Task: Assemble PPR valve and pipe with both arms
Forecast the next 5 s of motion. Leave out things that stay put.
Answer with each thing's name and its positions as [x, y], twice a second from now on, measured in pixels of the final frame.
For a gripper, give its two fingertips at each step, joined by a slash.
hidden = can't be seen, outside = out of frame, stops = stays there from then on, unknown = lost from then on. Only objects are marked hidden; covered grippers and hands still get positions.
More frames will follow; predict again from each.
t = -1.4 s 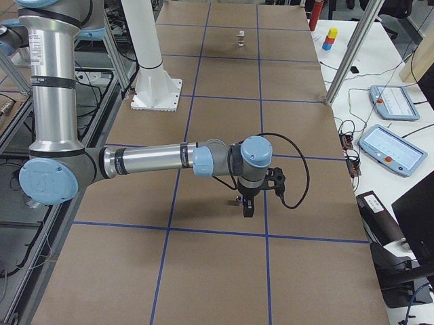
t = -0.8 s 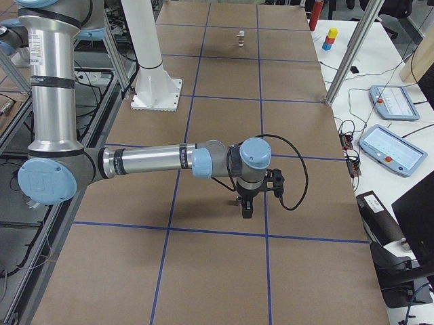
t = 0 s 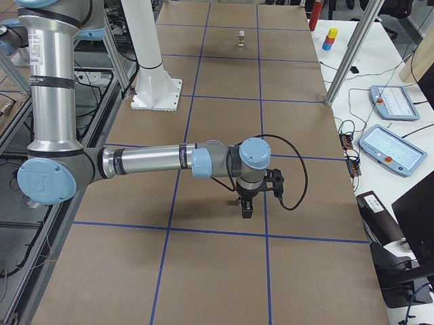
white and brass PPR valve: [241, 39] [241, 39] [241, 39] [241, 39] [241, 39] [241, 39] [241, 38] [241, 38] [245, 38] [251, 38] [251, 51]
robot's left gripper: outside/[242, 3] [246, 2]/[245, 8] [241, 22]/[241, 28] [237, 32]/[237, 39] [237, 35]/[236, 42] [238, 37]/[238, 44] [238, 38]/[238, 44] [238, 40]/[238, 43] [240, 37]/[239, 40] [249, 37]/[249, 41] [251, 55]/[252, 60]

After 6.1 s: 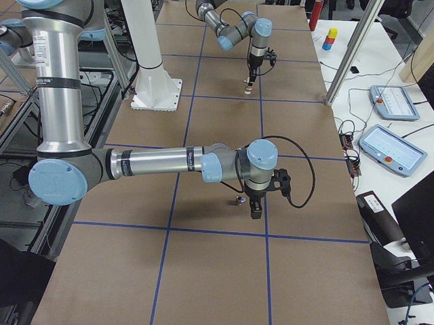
robot's left gripper: [248, 84]/[248, 89] [246, 87]/[246, 91] [245, 90]/[245, 94] [244, 90]/[244, 95] [244, 91]/[244, 95] [244, 90]/[244, 96] [245, 86]/[245, 95] [252, 73]/[252, 81] [256, 54]/[255, 61] stops
robot's right gripper: [251, 193]/[254, 215] [251, 191]/[253, 213] [251, 190]/[253, 213] [251, 189]/[253, 212] [251, 189]/[254, 211] [252, 188]/[254, 211] [253, 188]/[255, 210] [251, 186]/[255, 207] [246, 184]/[252, 203] [242, 188]/[249, 206] [241, 188]/[246, 203]

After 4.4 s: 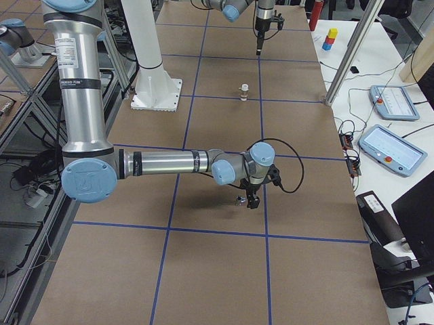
small metal pipe fitting: [241, 200] [241, 200] [241, 200] [241, 200] [241, 200] [241, 199] [242, 197] [243, 195] [251, 169] [261, 135] [265, 108]
robot's left gripper: [256, 52]/[255, 59] [256, 52]/[255, 59] [256, 52]/[255, 59] [256, 52]/[255, 59] [256, 52]/[255, 59] [256, 52]/[255, 59] [256, 52]/[255, 59] [256, 52]/[256, 59] [255, 51]/[254, 58] [259, 43]/[256, 50] [260, 36]/[256, 43]
robot's right gripper: [242, 188]/[249, 206] [241, 188]/[247, 203] [240, 192]/[244, 203] [238, 195]/[242, 205] [238, 197]/[241, 205] [238, 197]/[241, 205] [238, 197]/[241, 204] [241, 194]/[243, 199] [253, 174]/[254, 180] [271, 130]/[273, 135] [262, 98]/[263, 102]

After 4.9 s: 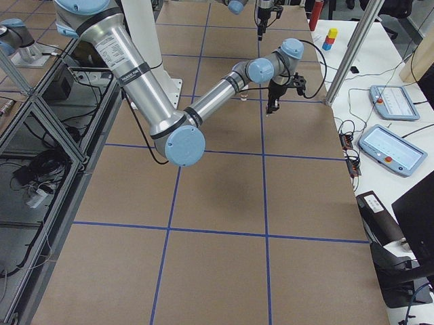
small metal pipe fitting: [268, 111] [257, 99] [247, 87] [242, 81] [243, 82] stops
robot's right gripper: [267, 106]/[267, 110] [250, 83]/[250, 87] [242, 78]/[242, 81] [245, 75]/[245, 78] [247, 77]/[246, 80] [247, 79]/[246, 82] stops

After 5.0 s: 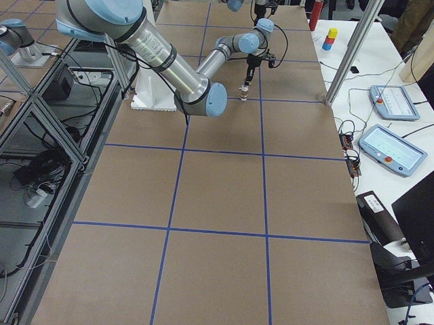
robot's left gripper: [256, 32]/[253, 39] [256, 32]/[253, 39] [256, 33]/[253, 39] [256, 33]/[253, 39] [256, 33]/[253, 39] [256, 33]/[253, 39] [258, 26]/[253, 33] [255, 11]/[250, 17] [254, 7]/[250, 13] [251, 7]/[247, 13] [250, 6]/[246, 12]
robot's right gripper: [246, 82]/[246, 85] [246, 83]/[245, 86] [246, 83]/[246, 86] [246, 83]/[246, 86] [246, 83]/[246, 88] [248, 77]/[247, 87] [261, 74]/[260, 86] [272, 116]/[276, 131] [274, 169]/[279, 189] [266, 203]/[271, 225] [255, 214]/[259, 238]

